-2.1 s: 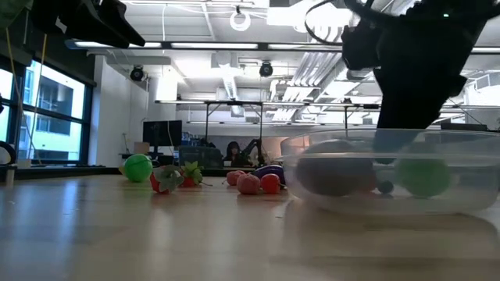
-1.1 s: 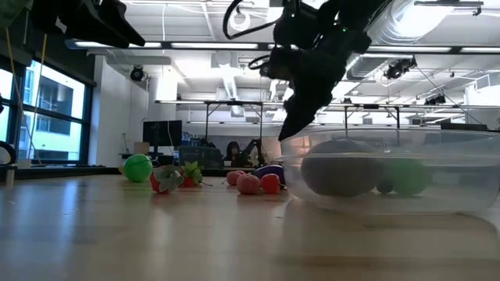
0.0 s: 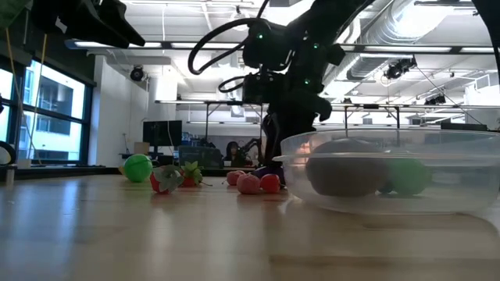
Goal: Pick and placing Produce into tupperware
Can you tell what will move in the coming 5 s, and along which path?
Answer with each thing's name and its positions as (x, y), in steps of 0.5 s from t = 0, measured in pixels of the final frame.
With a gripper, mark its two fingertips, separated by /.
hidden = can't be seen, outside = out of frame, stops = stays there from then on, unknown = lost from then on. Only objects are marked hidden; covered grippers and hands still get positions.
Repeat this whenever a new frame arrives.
purple eggplant: (270, 175) (269, 174) (269, 174) (288, 118) (315, 119) (324, 159) (323, 175) stops
robot's right gripper: (276, 169)/(269, 169) (275, 181)/(269, 180) (274, 179)/(270, 178) (286, 111)/(283, 114) (335, 127)/(332, 128) (332, 161)/(329, 159) (329, 157)/(325, 153) (280, 115)/(282, 120) (282, 159)/(281, 160) (282, 171)/(280, 171) (284, 176)/(283, 176)

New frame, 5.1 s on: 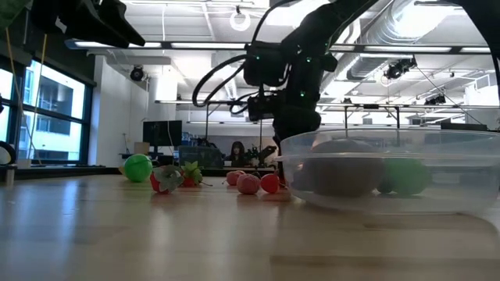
red strawberry: (284, 176) (285, 176) (292, 153) (309, 96) hidden hidden hidden hidden (426, 181) stops
brown kiwi: (344, 168) (345, 168) (346, 168) (345, 168) (368, 167) (386, 167) stops
robot's left gripper: (145, 43)/(129, 45) (145, 43)/(129, 45) (145, 43)/(129, 45) (145, 43)/(129, 45) (145, 43)/(129, 45) (145, 43)/(129, 45) (145, 43)/(129, 45) (145, 43)/(129, 45) (145, 43)/(129, 45) (145, 43)/(129, 45) (149, 35)/(135, 36)
robot's right gripper: (285, 177)/(283, 176) (282, 178)/(281, 178) (280, 163)/(279, 163) (306, 95)/(307, 99) (353, 131)/(352, 133) (366, 157)/(365, 155) (361, 156)/(361, 149) (373, 57)/(370, 65) (440, 36)/(431, 44) (442, 36)/(436, 42) (442, 36)/(436, 42)

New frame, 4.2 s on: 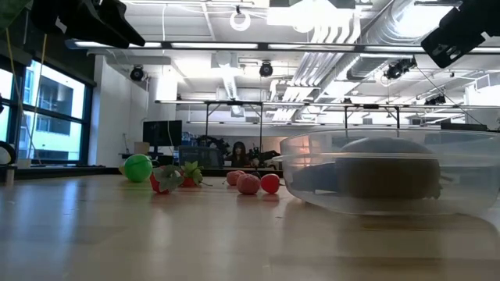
robot's left gripper: (145, 43)/(129, 45) (145, 43)/(129, 45) (150, 35)/(137, 30) (151, 46)/(139, 39) (131, 70)/(124, 70) (143, 97)/(135, 95) (159, 126)/(152, 126) (148, 153)/(138, 154) (142, 167)/(131, 170) (140, 175)/(128, 178) (139, 176)/(131, 178)

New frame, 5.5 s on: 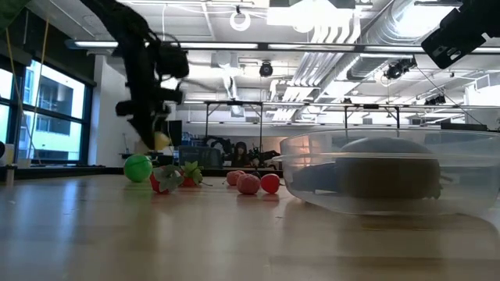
yellow toy fruit: (158, 141) (221, 50) (294, 50) (319, 112) (316, 132) (309, 164) (307, 172) stops
robot's left gripper: (159, 147)/(154, 149) (232, 57)/(225, 52) (309, 62)/(299, 55) (338, 132)/(324, 133) (331, 138)/(314, 140) (318, 133)/(300, 136) (210, 81)/(199, 82) (152, 109)/(139, 108) (144, 130)/(151, 123) (138, 132)/(153, 127) (147, 130)/(164, 126)

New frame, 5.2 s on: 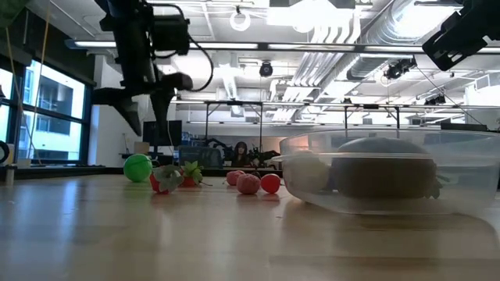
round green cabbage: (138, 168) (138, 168) (138, 168) (138, 168) (136, 168) (136, 168) (171, 144) (228, 105) (291, 89) (326, 107) (322, 136)
robot's left gripper: (142, 137)/(162, 133) (128, 155)/(153, 154) (120, 158)/(156, 158) (119, 171)/(154, 173) (122, 174)/(149, 175) (123, 174)/(148, 175) (149, 158)/(173, 157) (213, 106)/(237, 96) (287, 105)/(318, 88) (317, 129)/(355, 111) (308, 144)/(350, 128)

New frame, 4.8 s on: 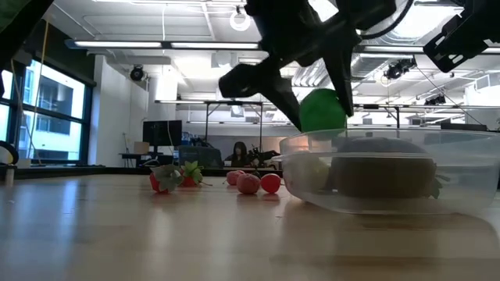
red strawberry: (426, 181) (412, 182) stops
yellow toy fruit: (306, 172) (287, 174) stops
round green cabbage: (323, 113) (322, 169) stops
brown kiwi: (384, 168) (361, 168) stops
clear plastic container: (392, 172) (368, 171) stops
robot's left gripper: (310, 134)/(347, 118) (301, 149)/(356, 128) (251, 109)/(294, 94) (179, 122)/(211, 129) (178, 149)/(208, 157) (189, 159)/(201, 159) (196, 159)/(195, 160) (192, 157)/(181, 156) (191, 157)/(173, 158) (187, 174)/(169, 177) (190, 177)/(180, 179)

